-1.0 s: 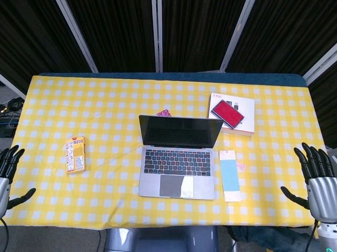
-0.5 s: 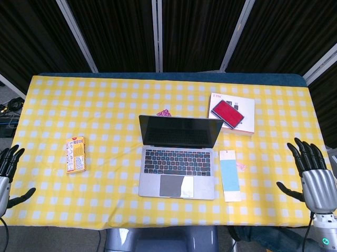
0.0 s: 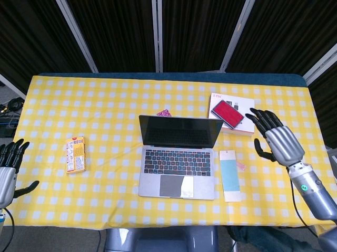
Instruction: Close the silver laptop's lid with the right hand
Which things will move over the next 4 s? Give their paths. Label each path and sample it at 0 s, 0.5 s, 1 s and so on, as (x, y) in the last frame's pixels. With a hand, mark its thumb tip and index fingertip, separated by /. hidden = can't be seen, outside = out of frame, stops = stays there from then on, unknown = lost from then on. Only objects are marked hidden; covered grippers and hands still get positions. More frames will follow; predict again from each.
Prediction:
silver laptop: (179, 157) (179, 157) (179, 157) (178, 160) (174, 172) stops
right robot hand: (256, 139)/(246, 114) (231, 115)/(214, 98) (219, 117)/(202, 105) (210, 125)/(193, 119) (201, 147)/(183, 141) (199, 171)/(184, 165) (201, 186)/(188, 182) (204, 188)/(191, 183) (206, 182)/(191, 172)

